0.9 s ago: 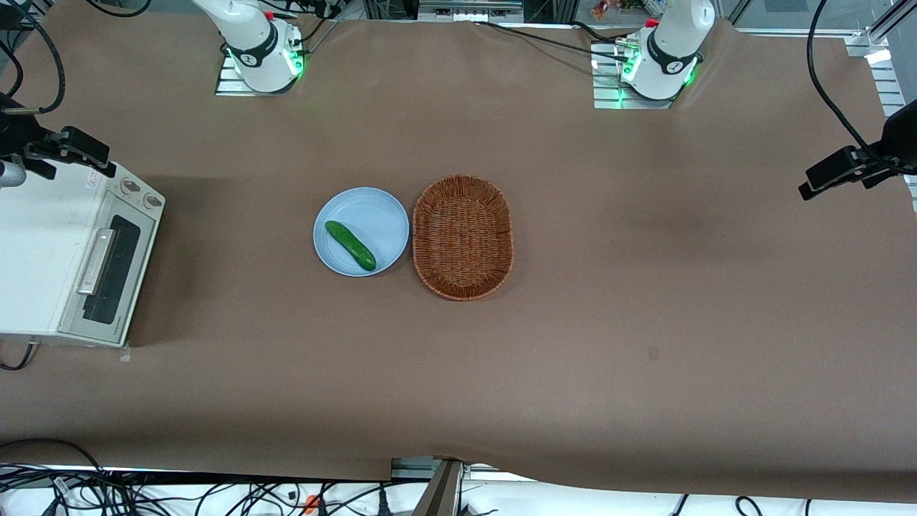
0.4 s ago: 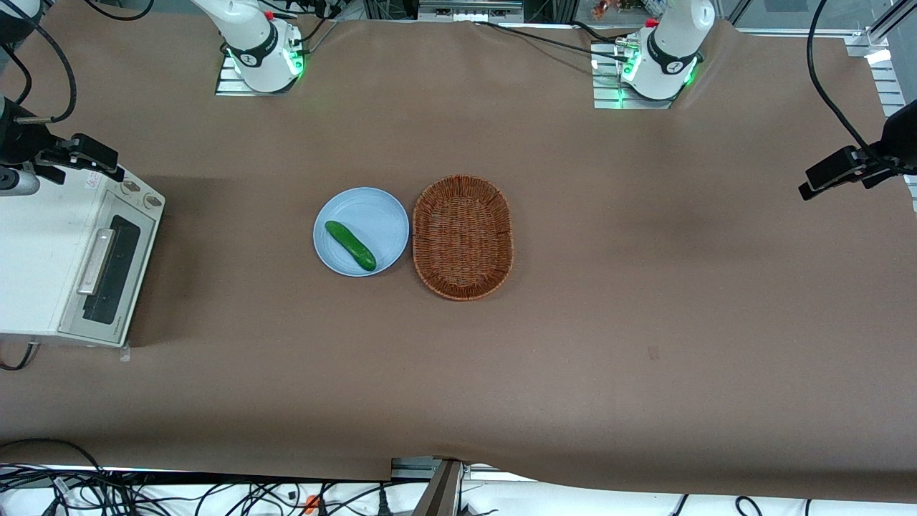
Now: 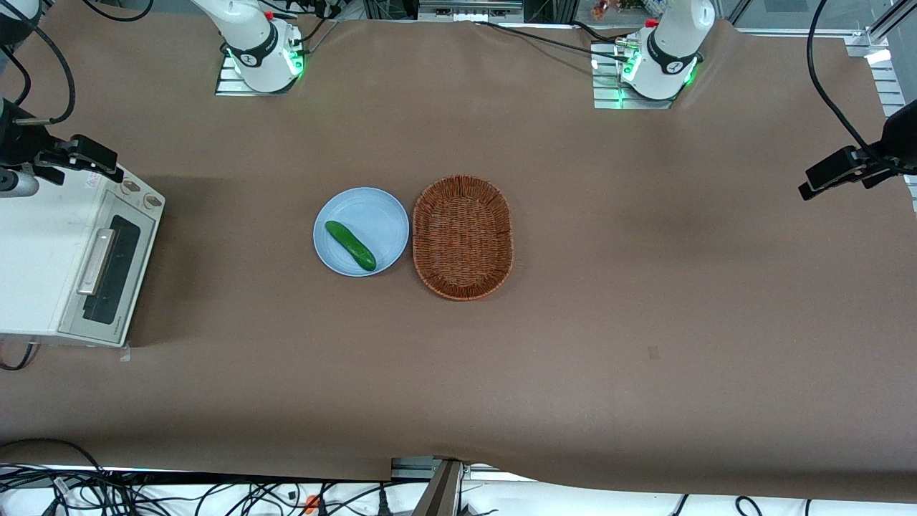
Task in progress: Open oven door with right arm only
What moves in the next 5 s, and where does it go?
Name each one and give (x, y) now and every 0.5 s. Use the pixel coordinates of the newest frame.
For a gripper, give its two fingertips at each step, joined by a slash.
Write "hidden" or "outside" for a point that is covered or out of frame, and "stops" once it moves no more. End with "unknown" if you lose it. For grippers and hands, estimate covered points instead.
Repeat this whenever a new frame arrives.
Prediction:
gripper: (66, 180)/(119, 177) (71, 172)/(123, 170) (69, 173)/(121, 170) (63, 176)/(114, 175) (61, 177)/(111, 177) (63, 189)/(114, 190) (59, 231)/(110, 235) (74, 249)/(101, 253) (87, 258)/(87, 258) (95, 259)/(96, 259) (97, 260)/(98, 260)

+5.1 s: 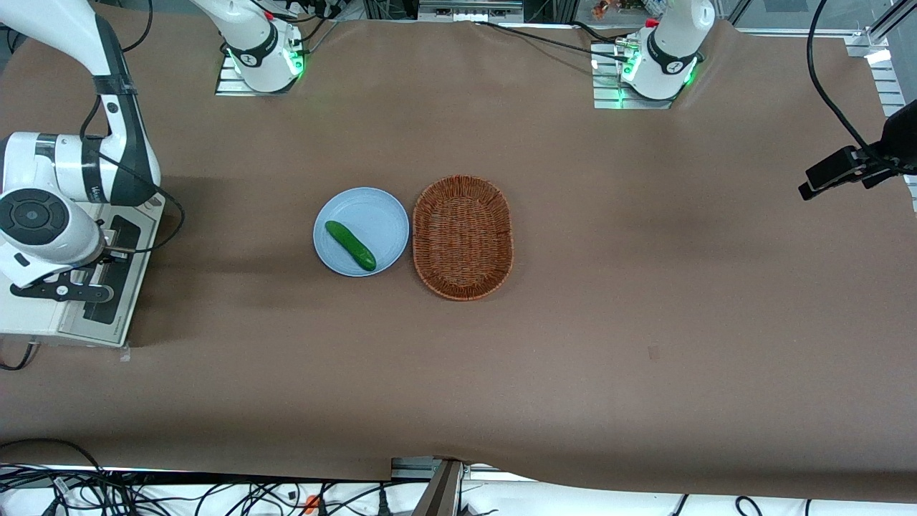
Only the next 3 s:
oven door with window: (107, 269) (110, 269) (130, 274) (150, 279) (164, 283) stops
gripper: (98, 260)/(98, 260) (109, 262)/(109, 262) (140, 267)/(140, 267) (180, 277)/(180, 277) (206, 287)/(207, 287) (211, 285)/(236, 290) (204, 270)/(242, 280)

